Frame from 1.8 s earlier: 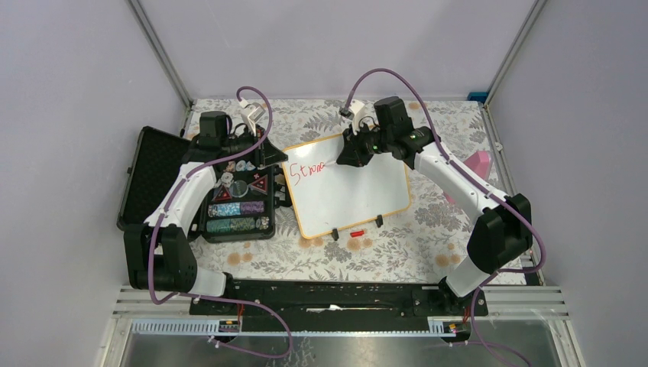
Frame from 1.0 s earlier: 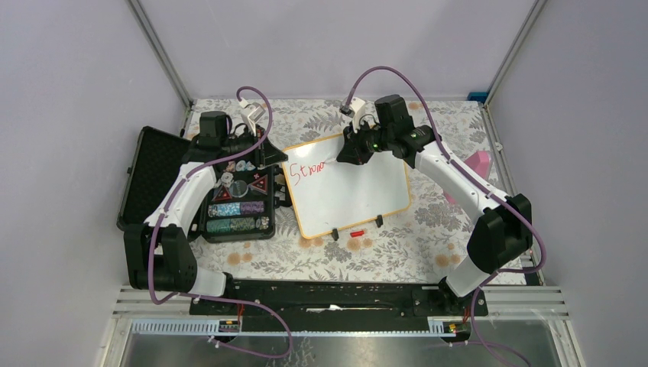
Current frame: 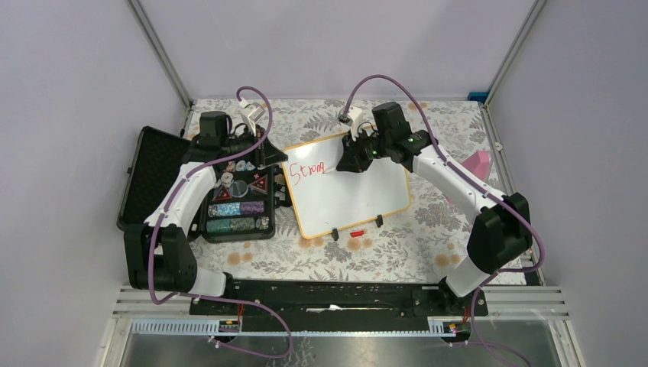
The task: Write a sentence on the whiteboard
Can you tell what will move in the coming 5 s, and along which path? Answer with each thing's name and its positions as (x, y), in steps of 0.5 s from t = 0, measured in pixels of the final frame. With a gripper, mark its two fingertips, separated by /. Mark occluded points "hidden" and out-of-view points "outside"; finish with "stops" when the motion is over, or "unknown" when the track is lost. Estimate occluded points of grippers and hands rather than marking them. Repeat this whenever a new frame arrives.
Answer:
red whiteboard marker: (339, 168) (337, 171) (342, 167) (344, 165) (343, 164) (342, 162) (342, 162) (343, 160) stops
robot's right gripper: (338, 167)/(339, 166) (334, 171)/(335, 170) (342, 165)/(342, 164) (343, 163)/(344, 162) (342, 162)/(342, 162) (341, 161)/(342, 160) stops

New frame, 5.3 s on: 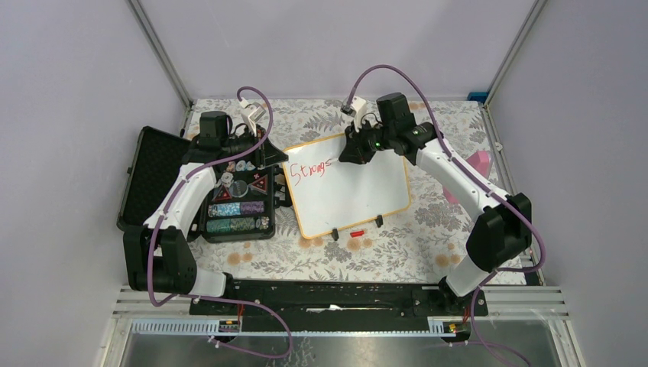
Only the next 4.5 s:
robot's right gripper: (340, 158)/(341, 157) (341, 165)/(341, 165) (347, 163)/(347, 162) (349, 161)/(349, 160) (349, 157)/(350, 156) (349, 155)/(349, 154) (349, 155)/(349, 155) (350, 159)/(350, 158) (351, 166)/(351, 165) (351, 165)/(351, 164)

